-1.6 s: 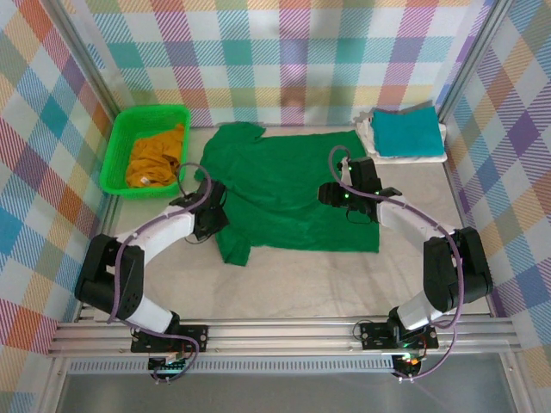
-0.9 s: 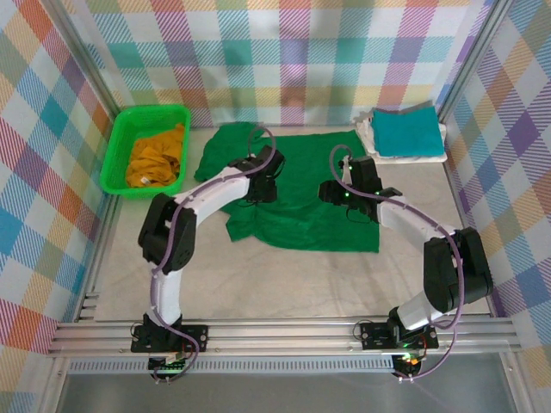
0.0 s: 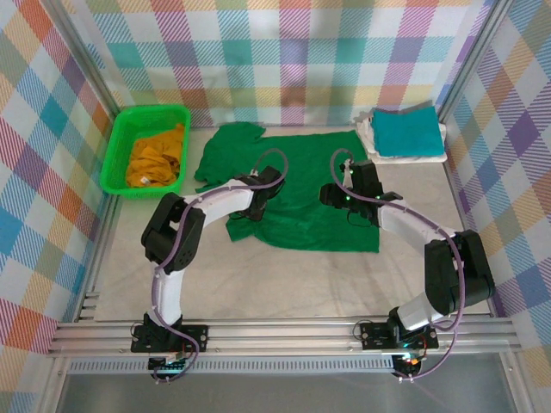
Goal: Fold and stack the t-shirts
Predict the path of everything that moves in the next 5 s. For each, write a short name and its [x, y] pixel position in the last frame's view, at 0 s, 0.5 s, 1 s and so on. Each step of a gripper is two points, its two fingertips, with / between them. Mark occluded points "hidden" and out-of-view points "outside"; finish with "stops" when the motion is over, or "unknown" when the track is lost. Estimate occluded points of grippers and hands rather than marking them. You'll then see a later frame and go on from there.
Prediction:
robot's left gripper: [235, 206]/[248, 211] [233, 215]/[233, 215] [208, 239]/[212, 238] [216, 232]/[224, 231] [220, 239]/[229, 238] [223, 238]/[224, 238] [205, 241]/[205, 241] [191, 259]/[191, 259] stops
robot's right gripper: [323, 193]/[336, 195] [323, 193]/[336, 194] [323, 193]/[336, 194] [323, 195]/[336, 197] [323, 198]/[336, 200] [324, 199]/[337, 200] [355, 219]/[369, 229] [372, 235]/[383, 248] [369, 241]/[377, 252] [374, 249]/[376, 252] [375, 244]/[375, 245]

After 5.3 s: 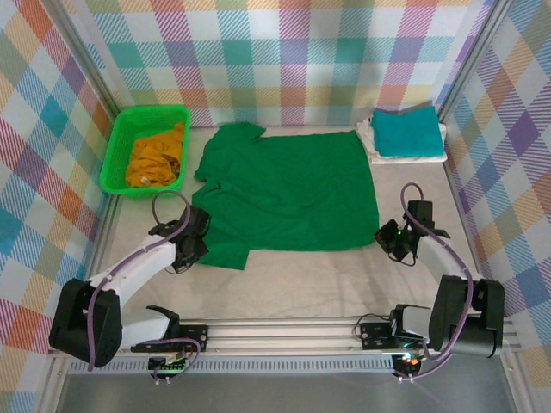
green t-shirt: [281, 194] [278, 203] [277, 205] [278, 200] [280, 194] stops
robot's left gripper: [189, 256]/[189, 256] [187, 273]/[187, 273] [181, 267]/[181, 267] [194, 227]/[195, 226] [198, 205]/[198, 205] [203, 184]/[204, 184] [204, 186]/[214, 182] [218, 219]/[230, 214] [225, 221]/[233, 218] [223, 226]/[230, 223] [225, 216]/[225, 216]
robot's right gripper: [377, 239]/[377, 239] [380, 255]/[380, 255] [380, 259]/[380, 260] [379, 234]/[380, 235] [377, 226]/[377, 227] [374, 212]/[377, 215] [364, 189]/[369, 195] [341, 204]/[346, 208] [339, 196]/[345, 200] [337, 194]/[342, 198] [335, 192]/[341, 196]

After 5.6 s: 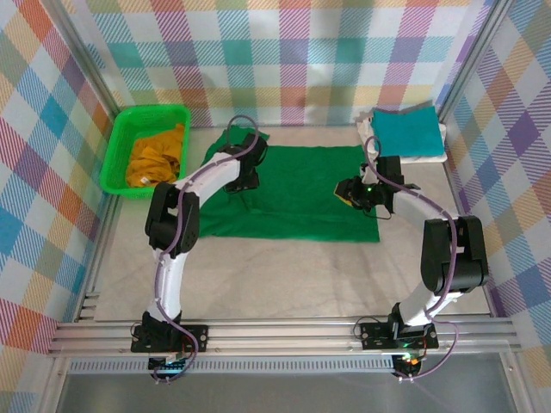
robot's left gripper: [233, 186]/[246, 185] [204, 201]/[214, 198] [189, 235]/[193, 233] [185, 246]/[188, 244] [188, 227]/[193, 224] [221, 211]/[224, 210] [217, 204]/[220, 203] [202, 193]/[205, 192] [210, 198]/[211, 198] [206, 201]/[206, 201] [211, 191]/[212, 191]
robot's right gripper: [335, 192]/[340, 196] [337, 197]/[339, 198] [349, 223]/[349, 224] [357, 237]/[358, 237] [344, 208]/[345, 208] [329, 197]/[330, 198] [329, 204]/[330, 204] stops

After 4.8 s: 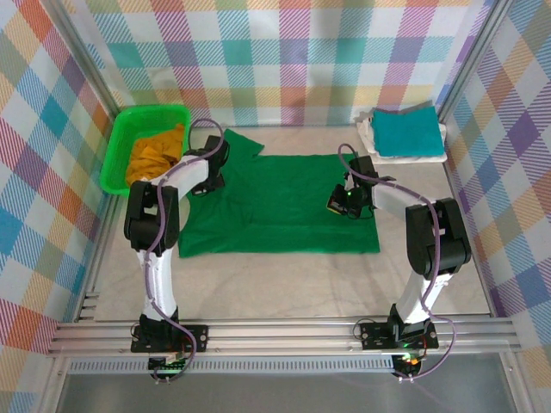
green t-shirt: [278, 201] [278, 201] [277, 216] [278, 220] [278, 221] [278, 222] [275, 220] [272, 219] stops
robot's left gripper: [203, 188]/[204, 188] [217, 209]/[217, 209] [213, 231]/[213, 231] [218, 230]/[220, 230] [215, 215]/[220, 214] [215, 217]/[220, 216] [209, 214]/[213, 211] [209, 214]/[213, 211] [209, 214]/[213, 211] [201, 211]/[208, 207] [204, 209]/[217, 205]
robot's right gripper: [330, 207]/[330, 207] [331, 203]/[332, 203] [341, 230]/[341, 230] [342, 223]/[342, 224] [351, 214]/[354, 215] [347, 217]/[351, 219] [358, 238]/[366, 242] [358, 249]/[367, 254] [362, 253]/[362, 253] [364, 244]/[364, 244] [364, 241]/[365, 241]

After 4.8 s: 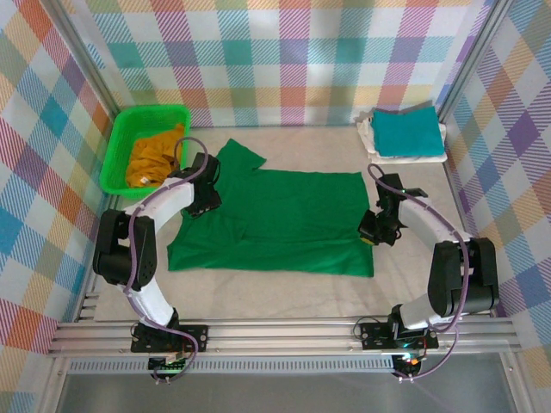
robot's left gripper: [199, 209]/[209, 205] [210, 214]/[227, 211] [218, 213]/[218, 213] [216, 206]/[216, 206] [225, 197]/[225, 197] [230, 201]/[230, 201] [225, 194]/[226, 194] [224, 193]/[224, 193] [220, 191]/[220, 191] [222, 181]/[223, 181] [208, 186]/[222, 187]
robot's right gripper: [365, 239]/[366, 239] [362, 242]/[362, 242] [361, 242]/[362, 242] [361, 241]/[361, 242] [361, 241]/[361, 241] [360, 241]/[361, 241] [364, 232]/[364, 232] [364, 236]/[364, 237] [374, 236]/[374, 236] [371, 227]/[372, 228] [364, 216]/[373, 222]

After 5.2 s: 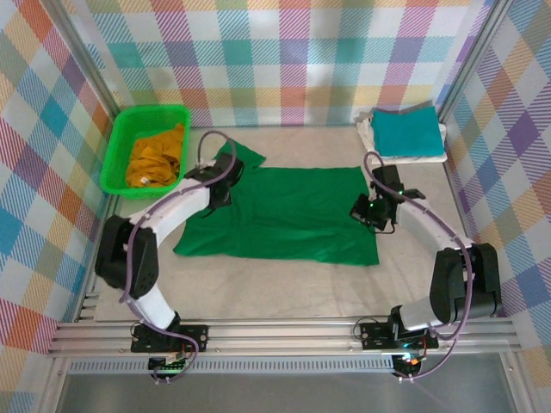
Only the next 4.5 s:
robot's left gripper: [202, 198]/[212, 197] [190, 242]/[193, 242] [197, 254]/[197, 253] [220, 142]/[228, 140] [220, 146]/[237, 142] [226, 150]/[241, 144] [229, 147]/[240, 140] [241, 153]/[241, 153] [236, 158]/[237, 158] [240, 168]/[241, 168]
robot's right gripper: [356, 216]/[356, 217] [352, 242]/[352, 242] [355, 254]/[356, 254] [351, 180]/[354, 181] [343, 158]/[350, 161] [334, 175]/[340, 179] [329, 176]/[335, 180] [329, 176]/[335, 179] [333, 172]/[339, 175] [335, 173]/[342, 177]

